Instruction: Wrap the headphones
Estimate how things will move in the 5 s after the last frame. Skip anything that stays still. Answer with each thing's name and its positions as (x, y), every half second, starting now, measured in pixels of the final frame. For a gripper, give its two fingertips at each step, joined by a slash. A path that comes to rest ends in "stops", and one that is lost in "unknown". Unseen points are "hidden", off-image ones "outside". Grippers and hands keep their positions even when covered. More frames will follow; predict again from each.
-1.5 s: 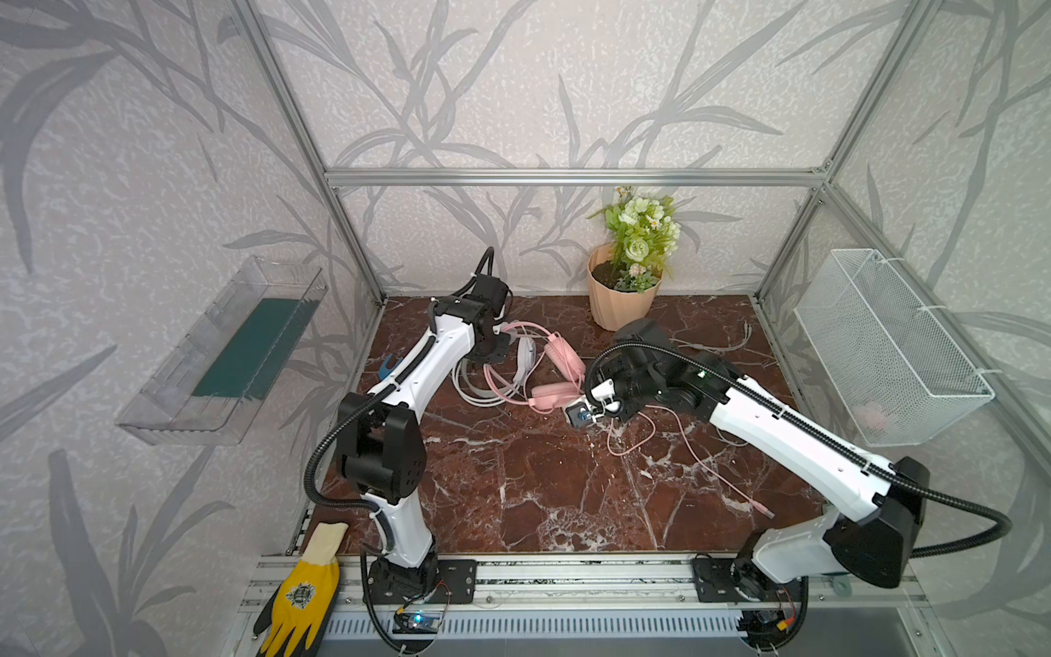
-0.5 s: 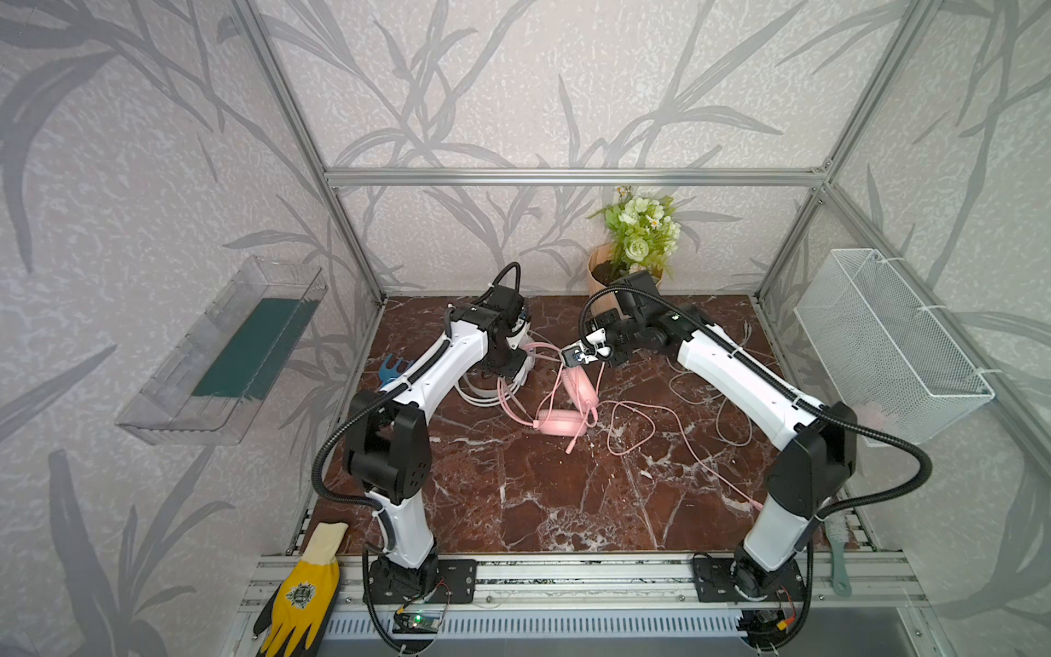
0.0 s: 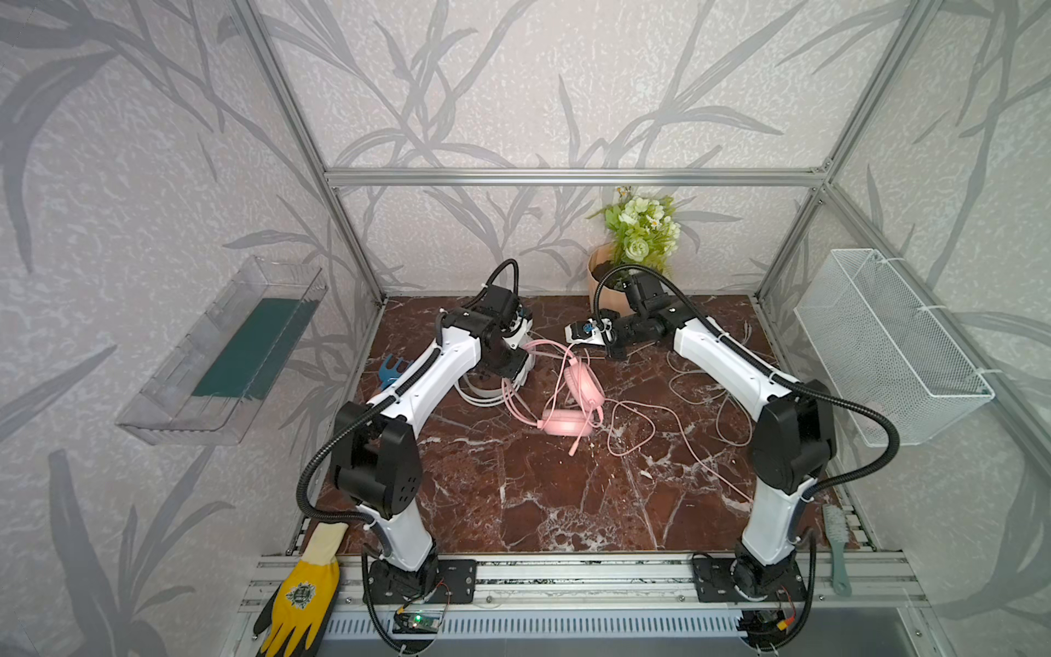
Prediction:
pink headphones: (557, 391) (555, 390) (554, 388) (555, 381) (558, 369) (560, 358) (560, 350) (558, 343) (555, 336) (552, 326) (547, 319)
robot's left gripper: (514, 368)/(514, 368) (513, 365)/(513, 365) (511, 366)/(511, 366) (511, 364)/(511, 364) (513, 357)/(513, 357) (515, 352)/(515, 352) (515, 345)/(515, 345) (513, 342)/(513, 342) (510, 336)/(511, 336) (506, 330)/(506, 330) (500, 322)/(500, 322)
robot's right gripper: (575, 345)/(575, 344) (567, 364)/(567, 351) (571, 369)/(576, 345) (577, 386)/(586, 356) (584, 395)/(602, 369) (581, 388)/(606, 367) (582, 375)/(607, 358) (582, 370)/(598, 358) (584, 367)/(593, 360) (585, 373)/(586, 373) (568, 395)/(569, 395)

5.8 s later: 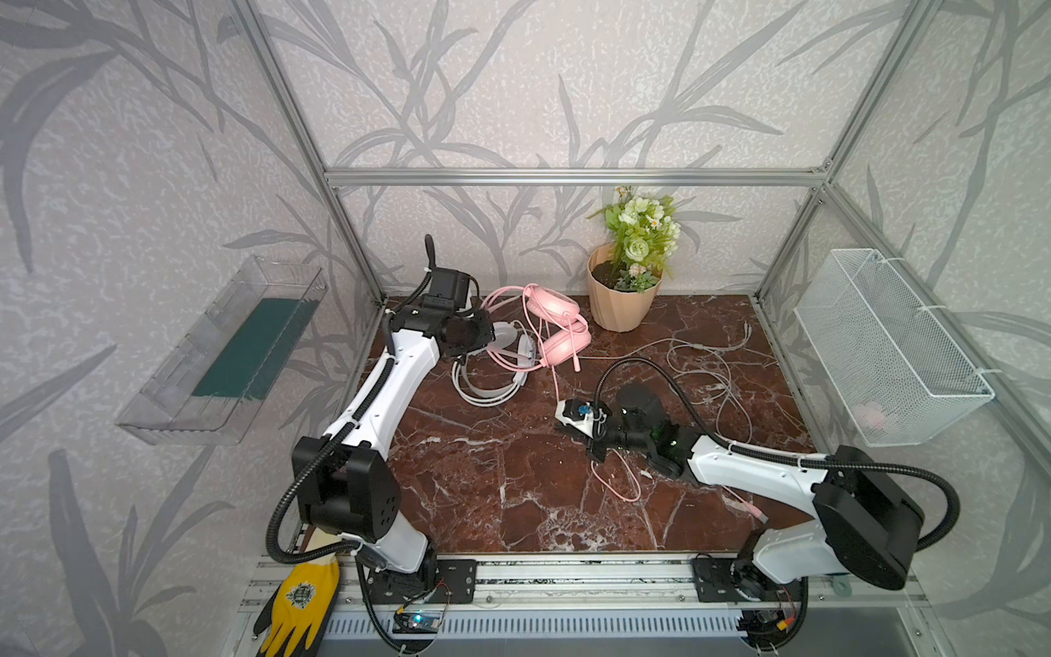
pink headphones: (540, 327) (542, 317) (539, 306) (537, 302) (537, 301) (539, 299) (535, 304) (528, 326) (531, 345) (536, 356) (542, 369)
robot's left gripper: (485, 335)/(485, 335) (485, 324)/(485, 324) (482, 316)/(482, 316) (482, 316)/(482, 316) (482, 314)/(482, 314) (482, 312)/(482, 312) (477, 312)/(477, 312) (468, 324)/(468, 324) (482, 336)/(482, 336) (488, 340)/(488, 340) (502, 345)/(502, 345)
robot's right gripper: (555, 430)/(555, 429) (538, 432)/(538, 431) (527, 436)/(528, 430) (517, 442)/(517, 435) (507, 441)/(507, 428) (498, 438)/(499, 430) (506, 439)/(506, 438) (534, 443)/(534, 443) (564, 429)/(564, 428) (585, 409)/(585, 408) (582, 379)/(581, 378)

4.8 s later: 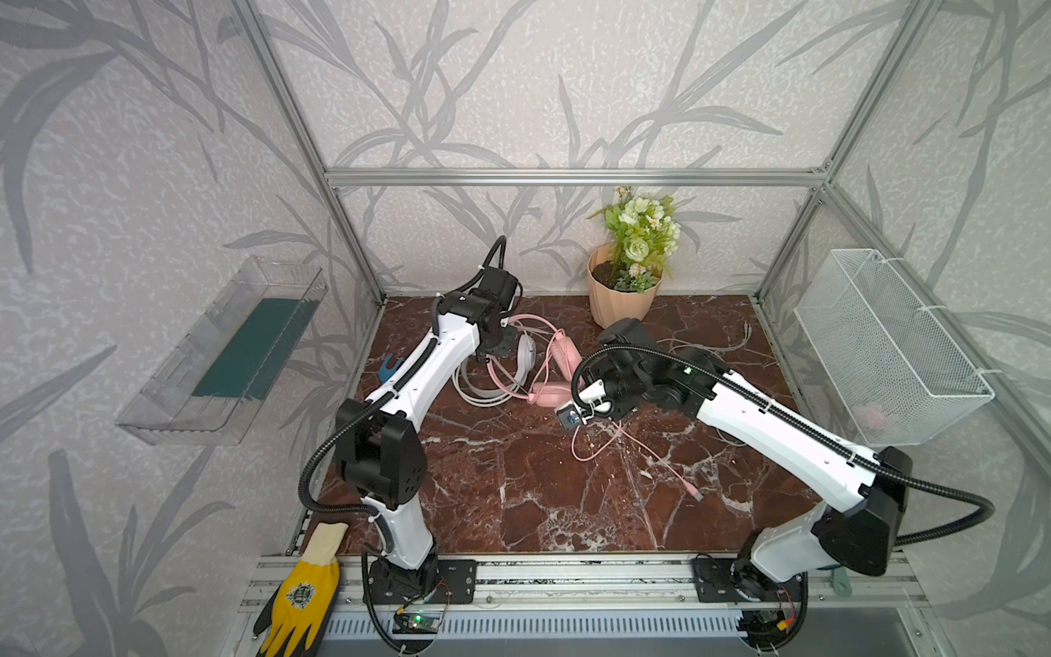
pink headphones: (539, 363) (546, 378) (553, 390) (557, 391) (557, 396) (563, 394) (569, 388) (572, 379) (574, 371) (576, 366) (574, 361)
robot's left gripper: (495, 343)/(495, 343) (509, 352)/(509, 352) (513, 360)/(513, 361) (517, 364)/(517, 364) (518, 363)/(518, 363) (523, 364)/(523, 364) (525, 361)/(525, 361) (525, 356)/(525, 356) stops
robot's right gripper: (582, 389)/(582, 389) (582, 367)/(582, 366) (574, 355)/(574, 354) (577, 354)/(577, 354) (577, 358)/(577, 350) (589, 371)/(592, 349) (600, 365)/(610, 340) (610, 371)/(624, 349) (614, 380)/(631, 366) (595, 394)/(611, 387) (593, 387)/(599, 387)

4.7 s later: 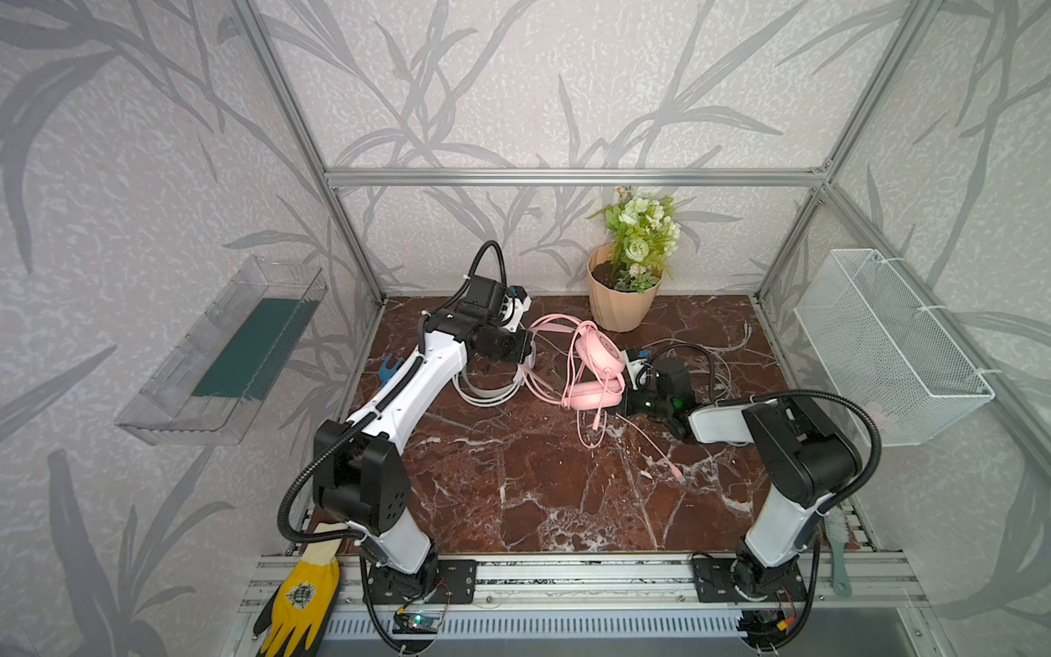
pink headphones: (576, 365) (573, 358) (568, 353) (563, 340) (564, 332) (566, 324) (568, 316) (568, 311) stops
robot's left gripper: (530, 349)/(530, 349) (525, 347)/(525, 347) (521, 343)/(521, 343) (516, 335)/(516, 335) (516, 328)/(516, 328) (520, 321)/(520, 321) (522, 315)/(522, 315) (522, 309)/(522, 309) stops
robot's right gripper: (591, 393)/(607, 389) (588, 385)/(595, 384) (583, 381)/(583, 381) (591, 374)/(591, 374) (622, 335)/(623, 335) (617, 361)/(617, 361) (593, 384)/(603, 377) (567, 391)/(586, 381) (553, 379)/(574, 373) (563, 386)/(572, 384) (567, 400)/(568, 400)

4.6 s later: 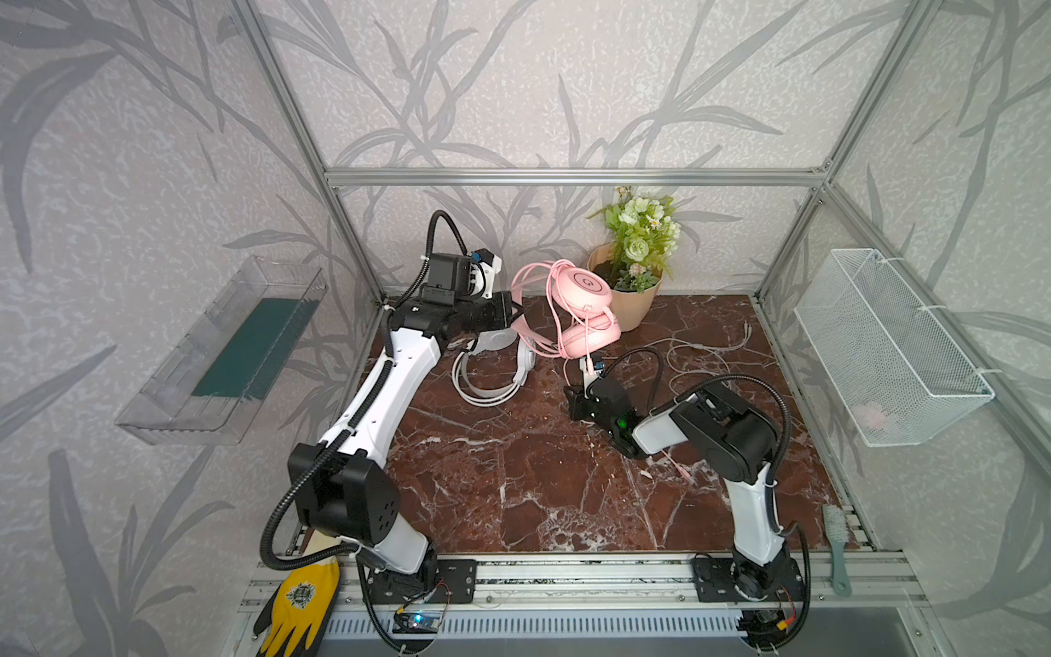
pink headphones: (568, 310) (561, 309) (553, 307) (545, 309) (539, 330) (547, 355) (555, 372) (560, 381) (565, 383) stops
robot's left gripper: (520, 309)/(520, 309) (515, 308)/(515, 308) (506, 306)/(506, 306) (489, 312)/(489, 312) (481, 328)/(481, 328) (500, 340)/(500, 340) (515, 345)/(515, 346) (523, 350)/(523, 350) stops
robot's right gripper: (565, 388)/(570, 387) (568, 403)/(569, 403) (563, 417)/(563, 416) (565, 432)/(565, 432) (579, 429)/(579, 428) (589, 396)/(589, 395) (592, 370)/(592, 369) (591, 352)/(591, 351) (591, 342)/(593, 336) (590, 351)/(597, 338) (598, 372)/(612, 353)

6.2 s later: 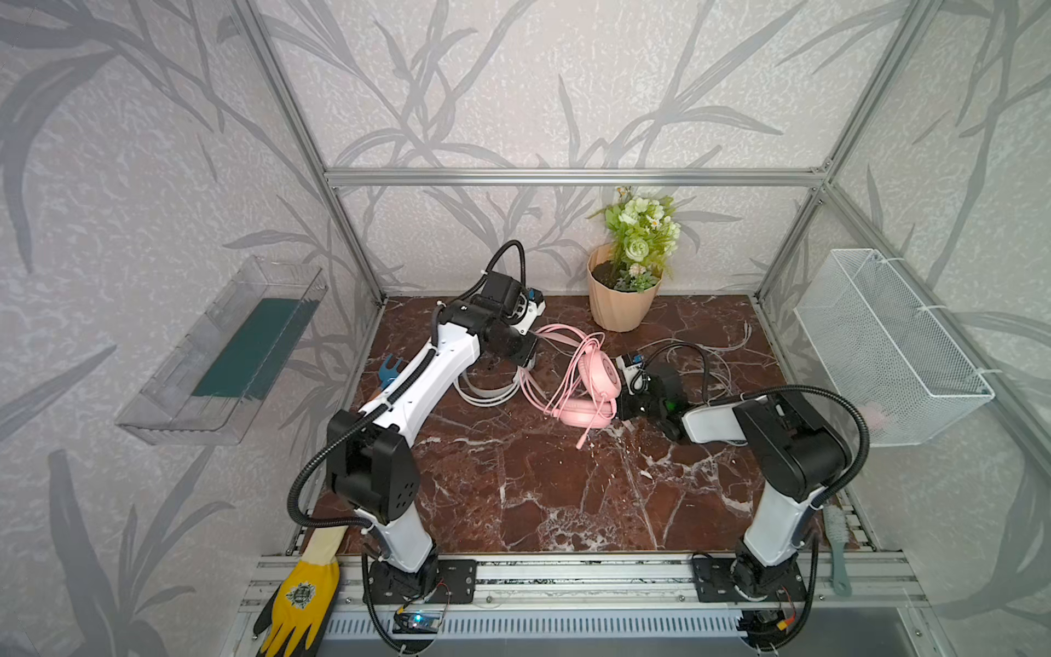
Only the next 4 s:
pink headphones: (573, 378) (573, 377) (577, 367) (580, 353) (576, 342) (568, 347) (566, 352) (561, 362) (557, 371)
robot's left gripper: (532, 352)/(532, 352) (532, 351)/(532, 351) (533, 348)/(533, 348) (532, 345)/(532, 345) (524, 344)/(524, 344) (513, 350)/(513, 350) (511, 357)/(511, 357) (505, 365)/(505, 364) (507, 372)/(507, 372)
robot's right gripper: (595, 397)/(618, 389) (596, 391)/(602, 389) (597, 401)/(598, 401) (597, 415)/(597, 415) (589, 416)/(590, 416) (585, 426)/(585, 425) (586, 440)/(587, 439) (575, 442)/(575, 442) (587, 452)/(586, 451)

